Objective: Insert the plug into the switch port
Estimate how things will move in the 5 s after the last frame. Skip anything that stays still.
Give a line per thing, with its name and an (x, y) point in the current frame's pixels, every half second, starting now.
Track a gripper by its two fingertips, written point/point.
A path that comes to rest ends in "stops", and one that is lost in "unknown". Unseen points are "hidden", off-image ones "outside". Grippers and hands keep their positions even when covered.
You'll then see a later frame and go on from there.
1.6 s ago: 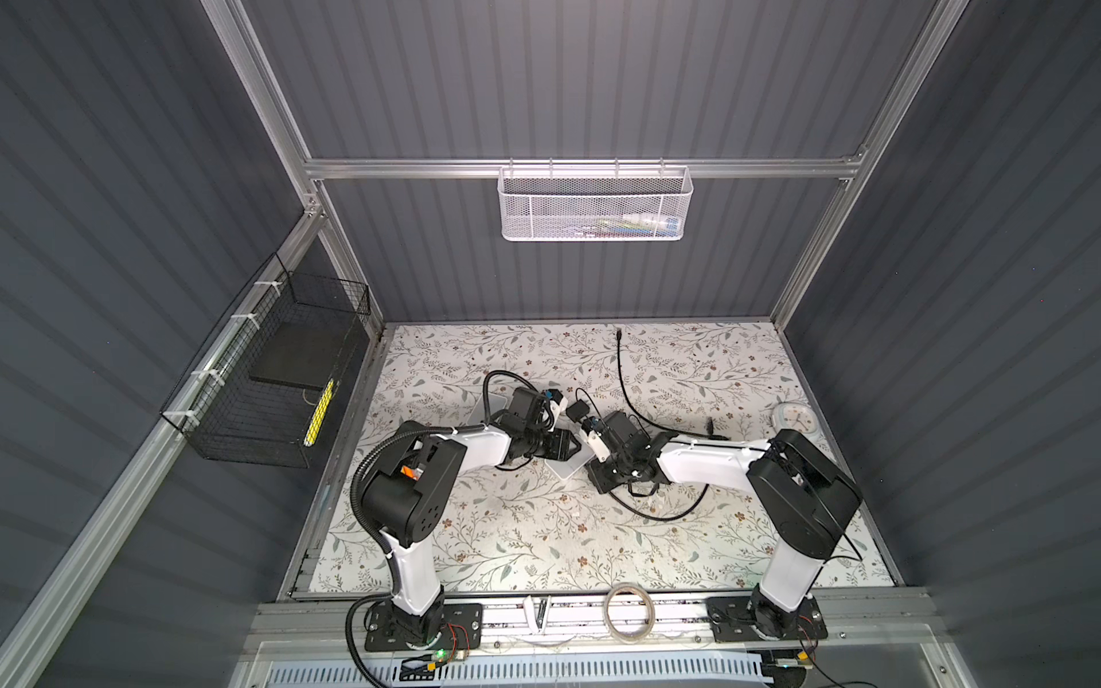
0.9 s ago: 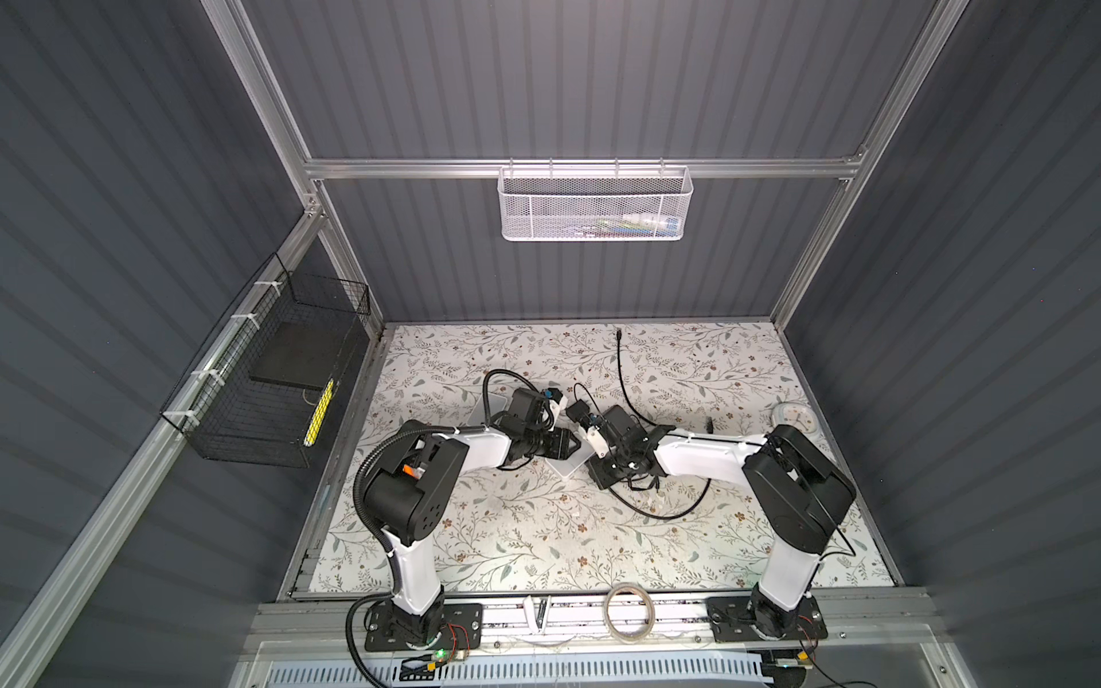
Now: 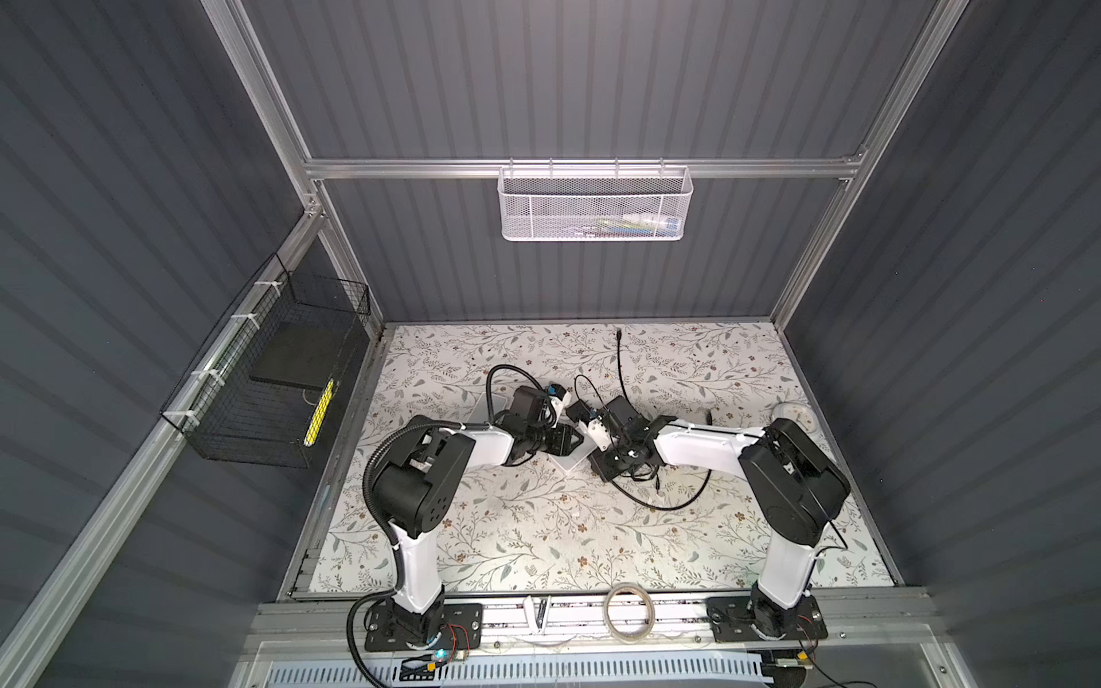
white network switch: (575, 452) (575, 452) (575, 451) (575, 451) (575, 451) (576, 441) (582, 392) (588, 344) (637, 305) (643, 306) (639, 330)
black power adapter with cord: (640, 471) (639, 469) (637, 468) (636, 466) (636, 466) (634, 460) (620, 427) (606, 395) (675, 367) (695, 357) hidden
black ethernet cable: (676, 492) (676, 491) (676, 491) (676, 490) (676, 489) (676, 483) (673, 457) (670, 430) (701, 411) (705, 397) (709, 401)
robot's left gripper: (571, 441)/(584, 444) (571, 441)/(584, 444) (572, 441)/(585, 445) (572, 442)/(585, 445) (572, 442)/(585, 445) (559, 448)/(577, 452) (526, 427)/(554, 432) (520, 435)/(547, 438) (523, 440)/(549, 442) (524, 446)/(549, 447) (524, 449)/(549, 450)
robot's right gripper: (593, 468)/(596, 466) (593, 468)/(596, 466) (593, 468)/(596, 466) (593, 467)/(596, 465) (593, 466)/(596, 465) (591, 465)/(593, 463) (581, 426)/(583, 425) (608, 365)/(611, 363) (664, 321)/(668, 319) (662, 326)/(665, 324) (655, 347)/(658, 345)

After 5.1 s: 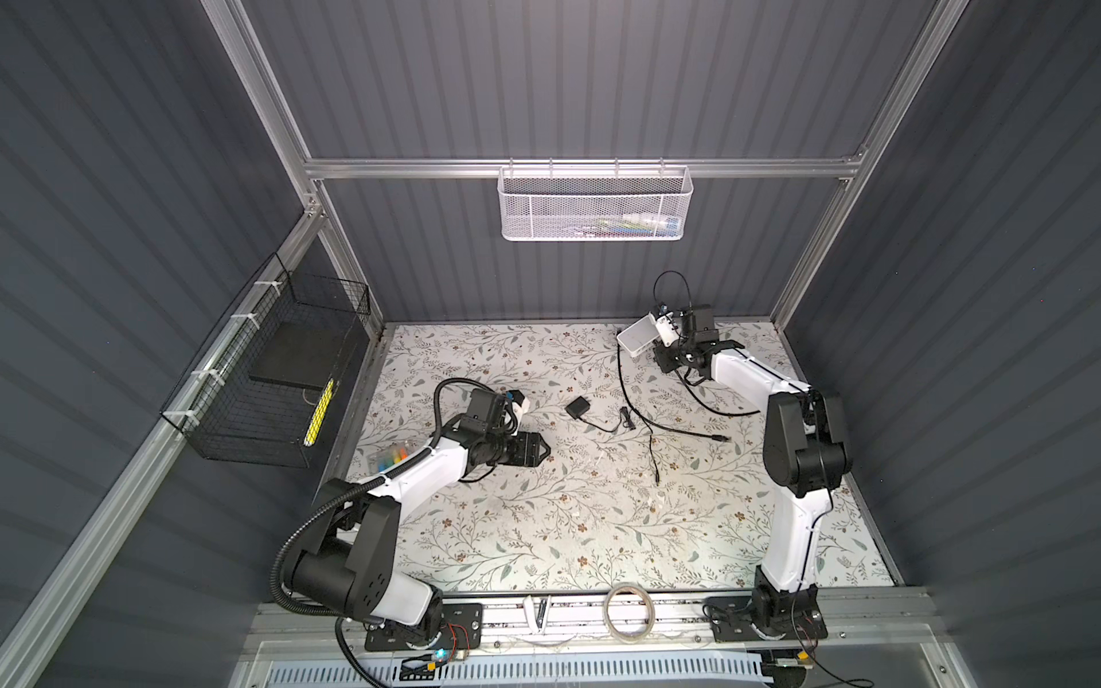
white network switch: (638, 335) (634, 358) (640, 362) (649, 357) (653, 358) (635, 365) (612, 366) (609, 359) (588, 366) (594, 364) (600, 361)
black ethernet cable: (642, 409) (642, 409) (647, 411) (649, 411) (649, 411) (636, 409) (623, 404) (623, 404) (619, 413) stops
black ethernet cable: (710, 402) (710, 411) (713, 413) (718, 413) (720, 413) (710, 409) (719, 392) (717, 387) (686, 401) stops
robot's right gripper: (657, 350)/(660, 349) (653, 374)/(655, 372) (659, 374)/(662, 373) (666, 370)/(669, 368) (675, 370)/(678, 369) (656, 380)/(658, 378) (633, 380)/(635, 378) (630, 374)/(632, 372) (611, 382)/(613, 380) (620, 379)/(629, 370) (625, 381)/(637, 372)

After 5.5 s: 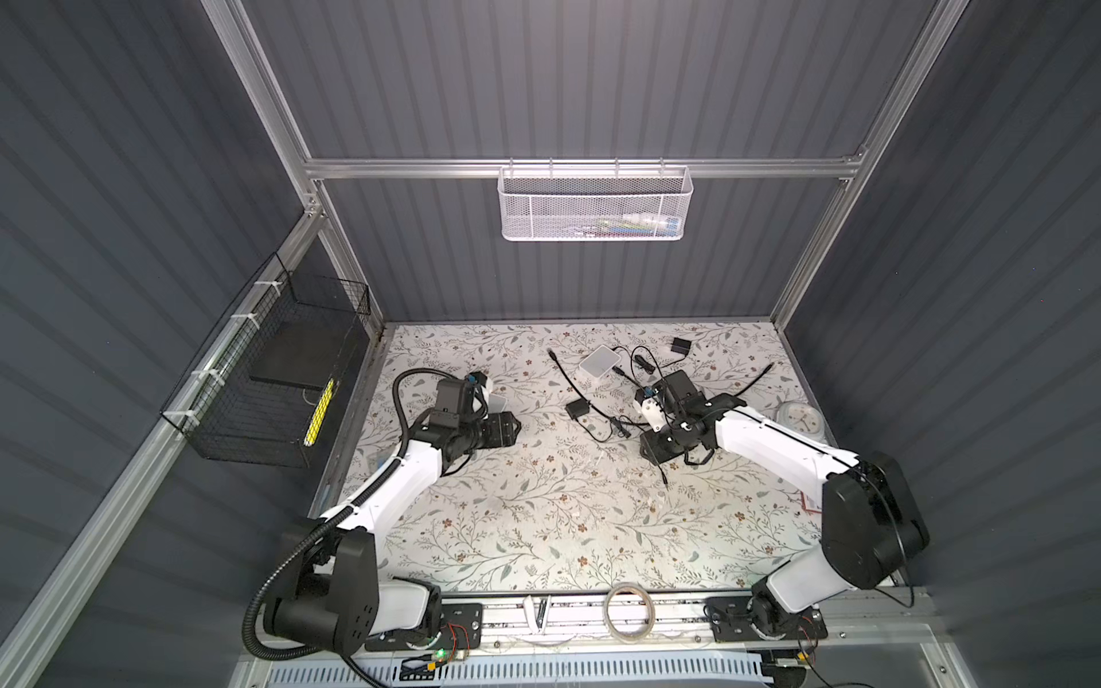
white network switch: (487, 415) hidden hidden (487, 415) (486, 415) (485, 415) (483, 416) (487, 419) (503, 432) (519, 445) (532, 456)
robot's left gripper: (491, 429)/(519, 426) (487, 413)/(516, 410) (485, 417)/(514, 414) (455, 411)/(495, 411) (471, 400)/(504, 411) (480, 407)/(499, 416) (478, 400)/(505, 415) (477, 405)/(499, 417) (514, 438)/(530, 458) (516, 443)/(529, 475) (501, 438)/(519, 447)
robot's right gripper: (642, 454)/(656, 448) (648, 477)/(661, 474) (651, 467)/(664, 463) (656, 467)/(670, 462) (655, 465)/(668, 461) (654, 469)/(666, 464) (654, 471)/(666, 466) (653, 470)/(665, 466) (654, 472)/(666, 468) stops

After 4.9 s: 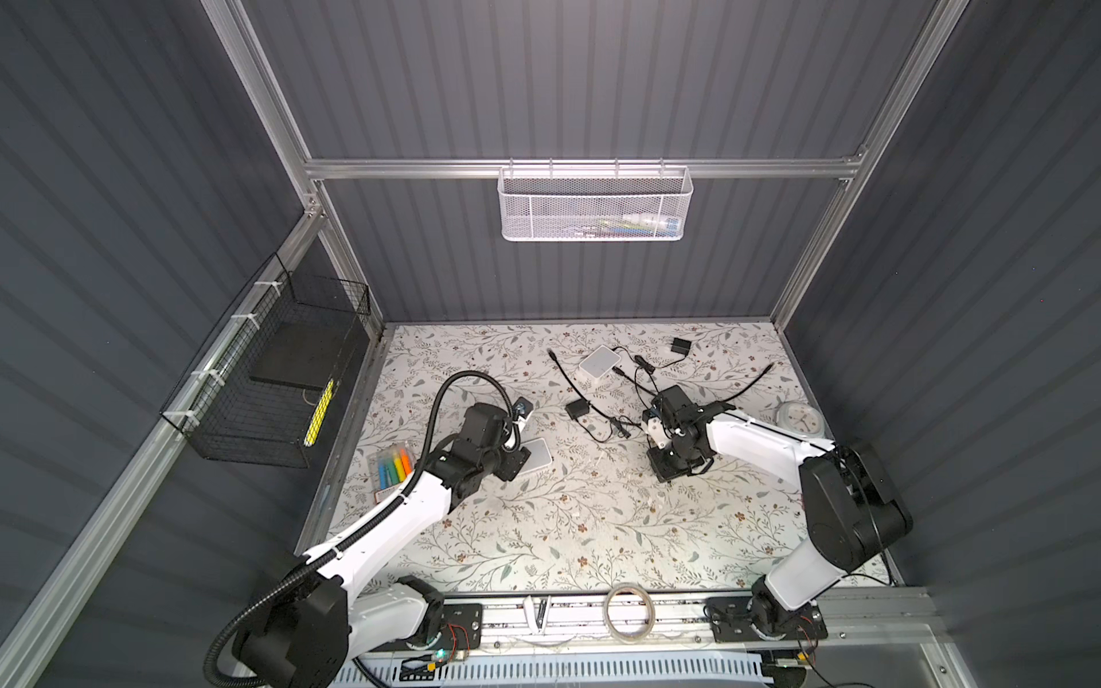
black power adapter with cord: (599, 423) (599, 423) (599, 423) (599, 423) (599, 423) (599, 423) (598, 420) (597, 415) (642, 432) (707, 477) (699, 494)
robot's left gripper: (499, 432)/(524, 450) (504, 467)/(513, 464) (511, 489)/(520, 485) (503, 475)/(511, 471) (503, 443)/(511, 440) (483, 411)/(499, 409) (473, 407)/(504, 404) (499, 411)/(513, 410) (539, 412)/(552, 415) (556, 412)/(568, 416) (585, 424)/(595, 429)
robot's right gripper: (660, 474)/(661, 474) (657, 469)/(657, 469) (655, 470)/(655, 470) (655, 470)/(655, 470) (656, 475)/(656, 475) (659, 471)/(669, 468) (658, 468)/(667, 465) (644, 447)/(644, 447) (670, 368)/(670, 368) (666, 404)/(666, 404) (649, 412)/(649, 412)

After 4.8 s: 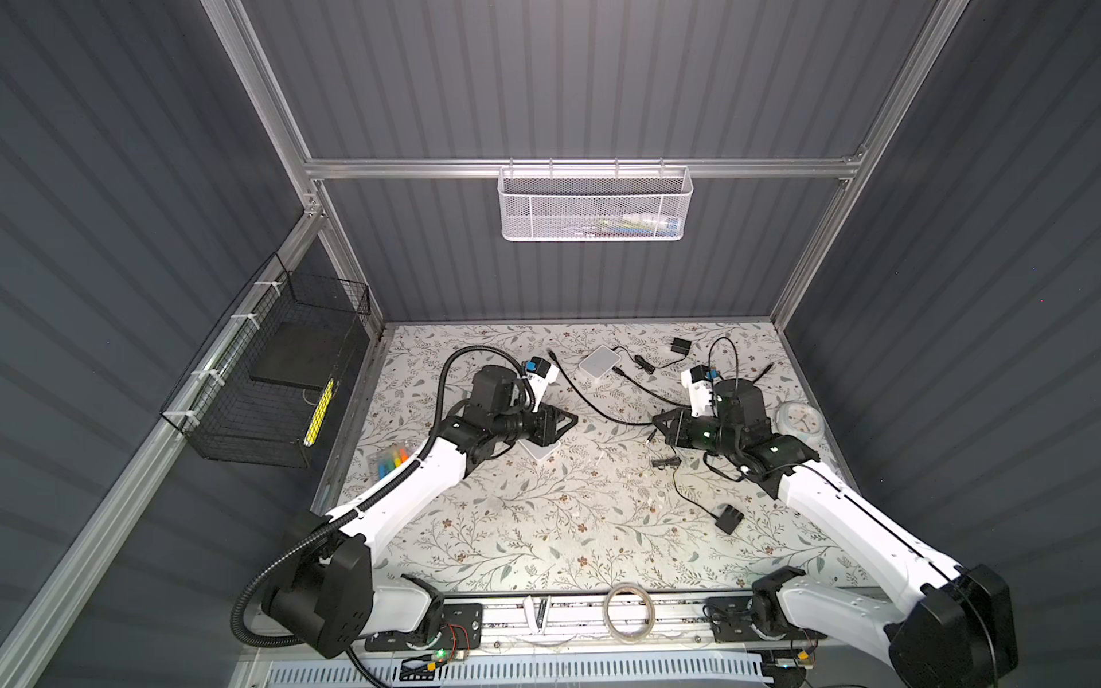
robot's left gripper: (566, 416)/(577, 420) (605, 440)/(615, 445) (618, 434)/(625, 438) (624, 433)/(627, 435) (624, 432)/(628, 434) (627, 435)/(627, 435) (615, 432)/(615, 432) (603, 456)/(603, 456) stops
robot's right gripper: (655, 420)/(655, 420) (642, 406)/(642, 406) (635, 410)/(635, 410) (634, 412)/(634, 412) (634, 411)/(634, 411) (634, 413)/(635, 413) (669, 426)/(680, 423) (641, 463)/(646, 447) (617, 475)/(618, 458) (615, 471)/(615, 456) (614, 465)/(615, 449)

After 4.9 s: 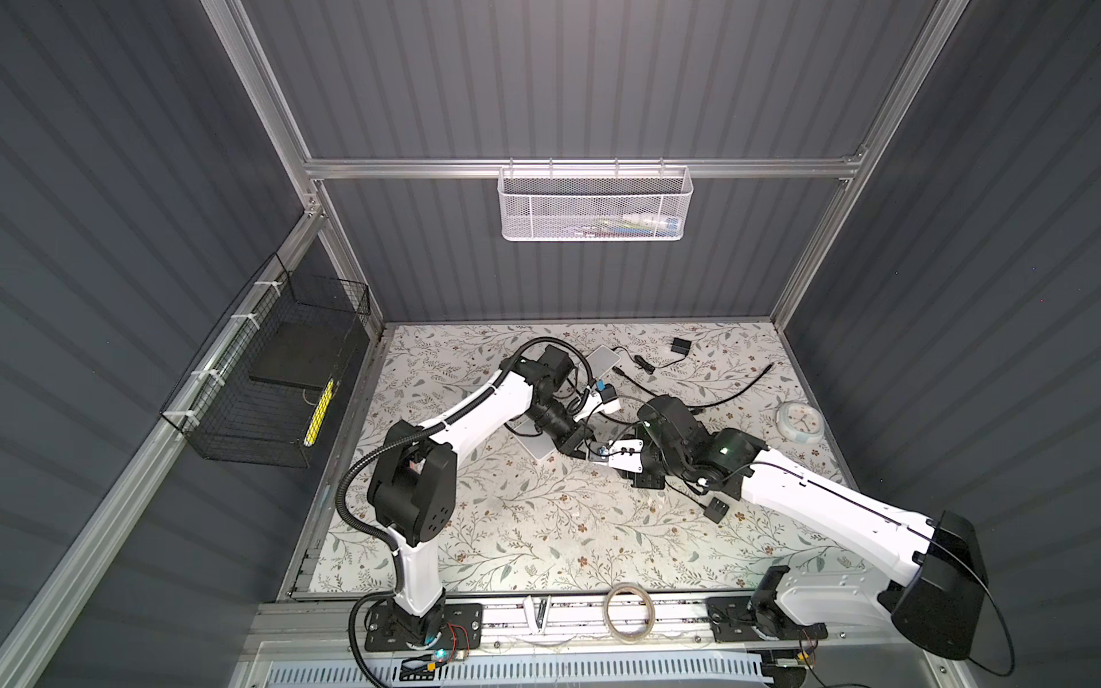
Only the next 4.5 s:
black power adapter with cord: (698, 497) (698, 497) (698, 497) (697, 497) (689, 496) (683, 494) stops
robot's left gripper: (602, 461)/(602, 461) (602, 461)/(602, 461) (585, 447)/(592, 455) (497, 413)/(511, 413) (499, 407)/(513, 406) (509, 404)/(522, 403) (510, 404)/(523, 403) (510, 406)/(522, 405) (537, 415)/(545, 413) (552, 411)/(557, 409)
robot's right gripper: (615, 466)/(615, 450) (612, 461)/(612, 450) (614, 457)/(614, 455) (599, 484)/(600, 482) (569, 481)/(570, 479) (570, 482)/(572, 478) (571, 483)/(575, 477) (575, 474)/(575, 474) (575, 441)/(575, 441) (576, 443)/(576, 443)

